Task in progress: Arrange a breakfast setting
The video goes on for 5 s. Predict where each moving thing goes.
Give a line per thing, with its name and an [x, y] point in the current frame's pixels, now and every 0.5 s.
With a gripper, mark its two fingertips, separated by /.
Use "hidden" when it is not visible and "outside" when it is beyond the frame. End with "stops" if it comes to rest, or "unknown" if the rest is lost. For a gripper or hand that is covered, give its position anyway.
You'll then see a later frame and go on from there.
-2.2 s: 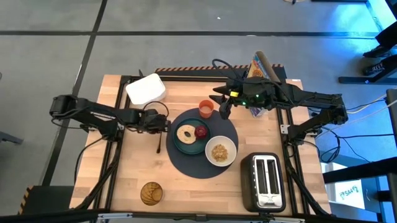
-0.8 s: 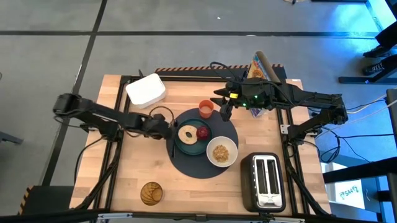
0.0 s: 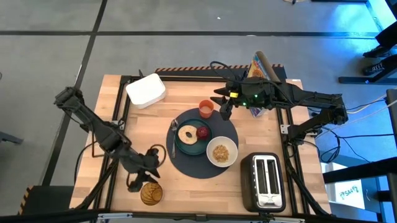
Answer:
amber glass tumbler: [151, 193] [150, 194] [137, 182] [125, 169] stops
robot's left gripper: [160, 177]/[158, 182] [154, 183]/[152, 187] [143, 171]/[143, 172] [130, 160]/[130, 160] [129, 162]/[129, 164] [129, 160]/[126, 165] [155, 132]/[155, 138] [160, 127]/[160, 128] [150, 118]/[150, 118] [150, 121]/[150, 121] [154, 125]/[154, 125]
robot's right gripper: [211, 98]/[214, 92] [211, 96]/[215, 91] [211, 96]/[215, 90] [211, 95]/[215, 90] [211, 95]/[215, 90] [211, 94]/[215, 89] [209, 103]/[210, 98] [230, 116]/[230, 116] [249, 110]/[249, 110] [248, 116]/[248, 116] [251, 124]/[251, 124]

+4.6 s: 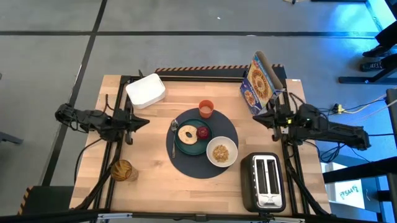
robot's right gripper: [251, 118]/[251, 118] [250, 125]/[250, 125] [252, 127]/[252, 127] [249, 131]/[249, 131] stops

